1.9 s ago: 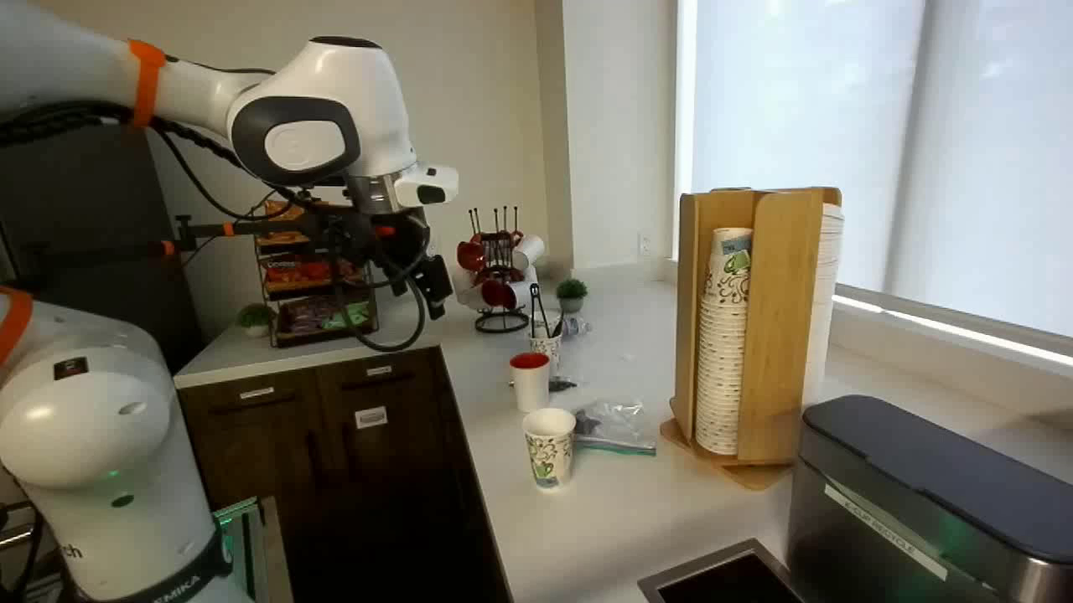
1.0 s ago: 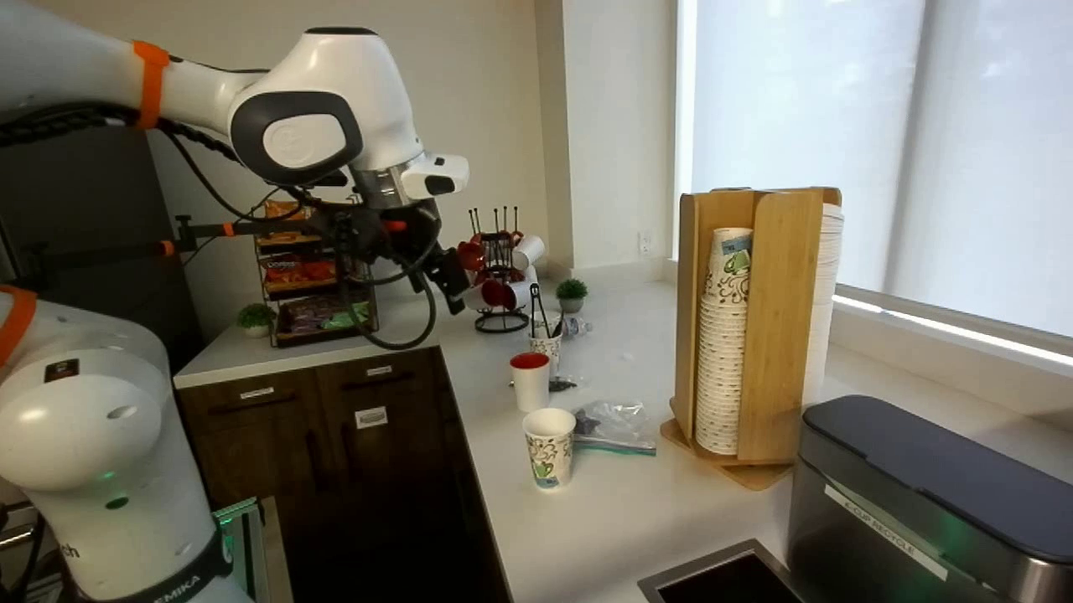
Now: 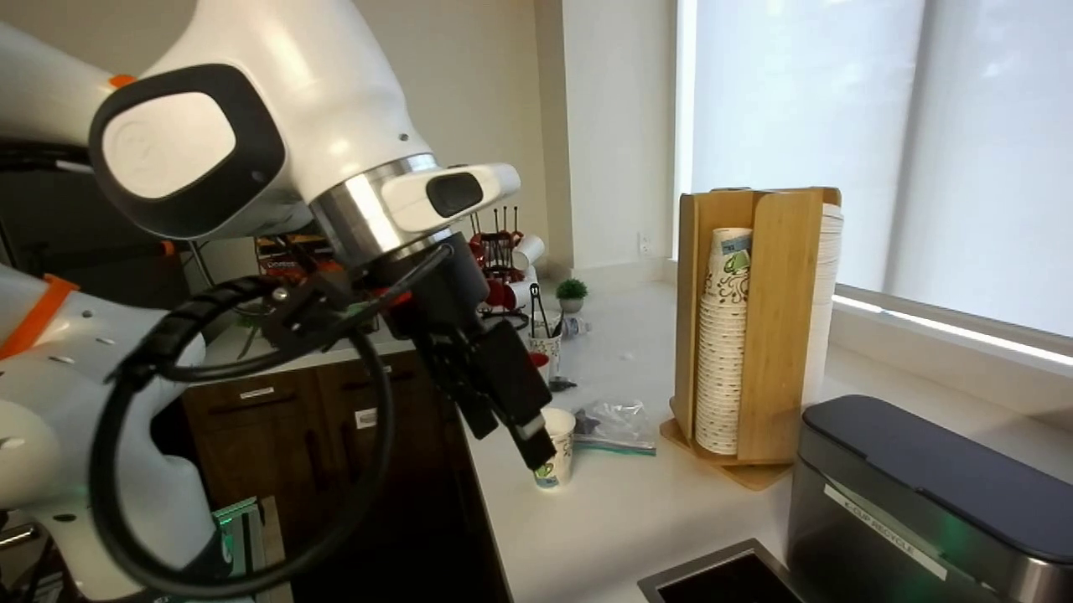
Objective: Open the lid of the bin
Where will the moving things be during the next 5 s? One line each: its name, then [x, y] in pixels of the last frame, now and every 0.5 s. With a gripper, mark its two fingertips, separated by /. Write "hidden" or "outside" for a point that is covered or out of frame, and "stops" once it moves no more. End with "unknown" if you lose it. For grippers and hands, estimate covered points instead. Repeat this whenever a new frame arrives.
gripper: [544, 461]/[491, 436] [589, 438]/[524, 431] [697, 383]/[614, 421] [725, 376]/[642, 419] [768, 393]/[682, 440] [978, 514]/[852, 566] [1006, 522]/[878, 575] [999, 474]/[886, 533] [906, 485]/[818, 537] [910, 507]/[819, 557] [910, 507]/[819, 557]

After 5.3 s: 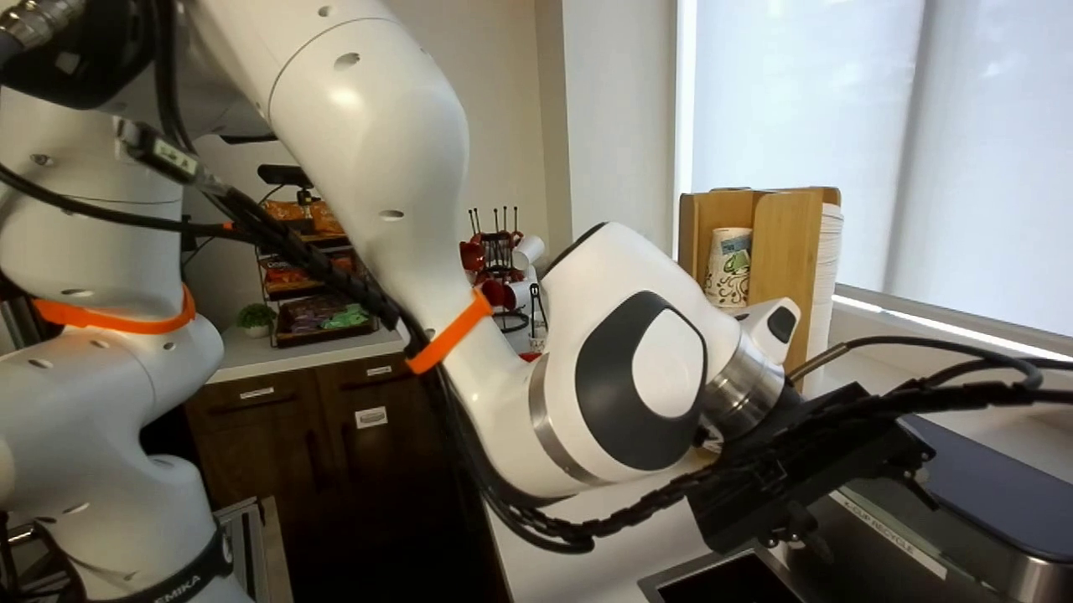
dark grey bin lid: [947, 472] [947, 472] [947, 472] [947, 472] [947, 472] [947, 472] [948, 463] [956, 431] [967, 411] [980, 399] [951, 463]
gripper: [920, 501]/[828, 552] [976, 460]/[886, 521] [959, 453]/[878, 511] [972, 443]/[891, 504] [978, 435]/[896, 497] [966, 431]/[887, 491] [995, 417]/[912, 480] [1051, 361]/[964, 434] [1071, 329]/[988, 401] outside/[1028, 379] [1061, 365]/[959, 433]

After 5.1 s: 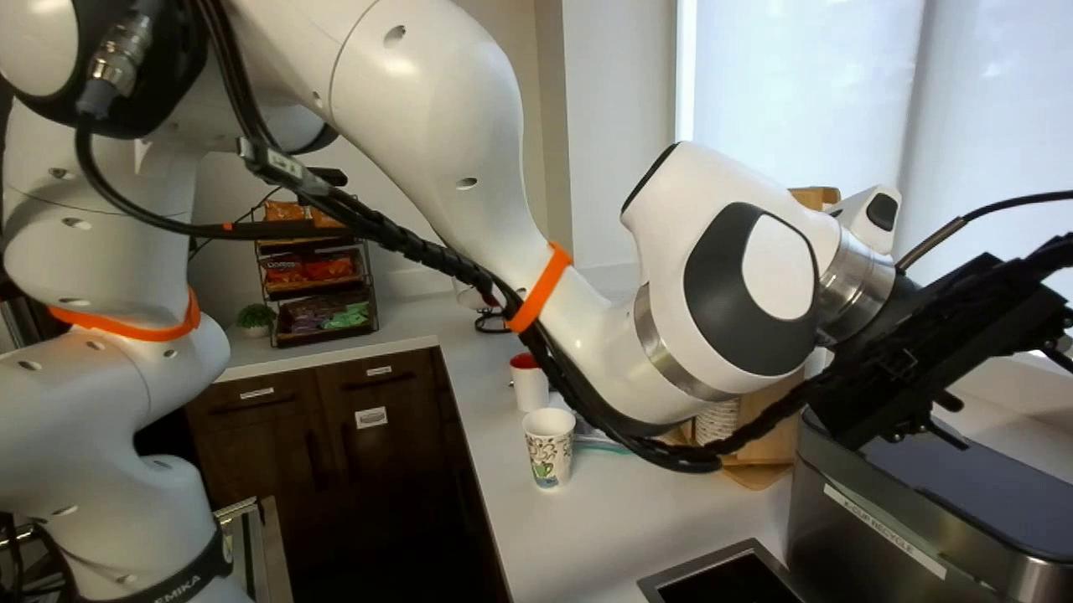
dark grey bin lid: [947, 472] [947, 472] [947, 472] [947, 472] [947, 472] [948, 472] [951, 469] [956, 453] [959, 424] [970, 407] [983, 397]
gripper: [1066, 370]/[963, 438] [1042, 383]/[947, 446] [989, 414]/[892, 480] [928, 456]/[839, 510] [942, 425]/[859, 481] [957, 433]/[875, 487] [976, 434]/[892, 489] [999, 410]/[914, 471] [1034, 368]/[949, 436] [1060, 336]/[975, 404] outside/[1020, 387]

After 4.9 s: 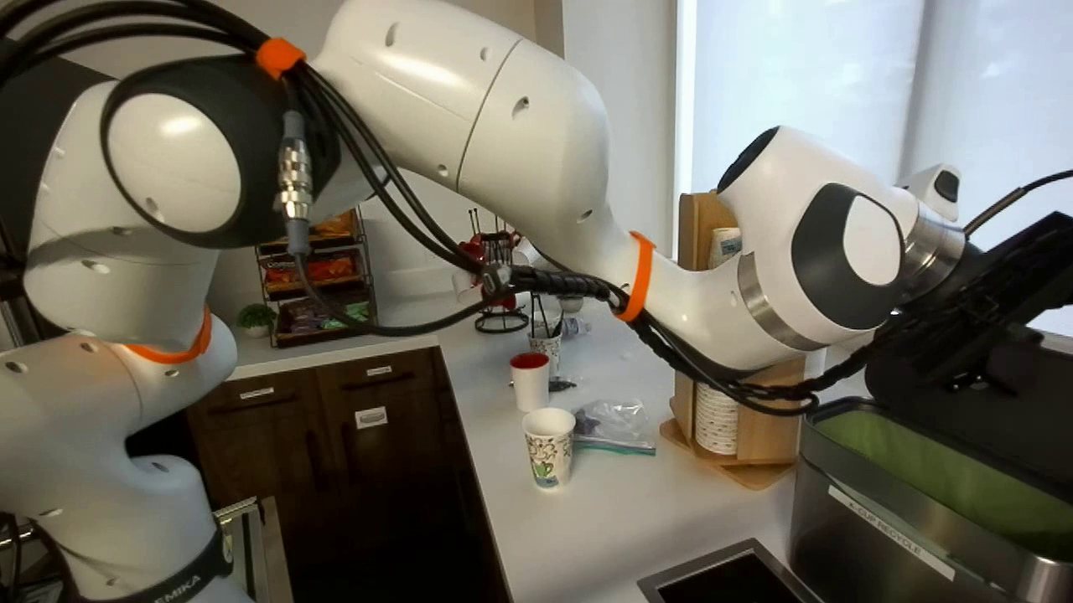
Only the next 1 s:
gripper: outside/[1013, 388] outside/[1045, 383] outside/[985, 336]

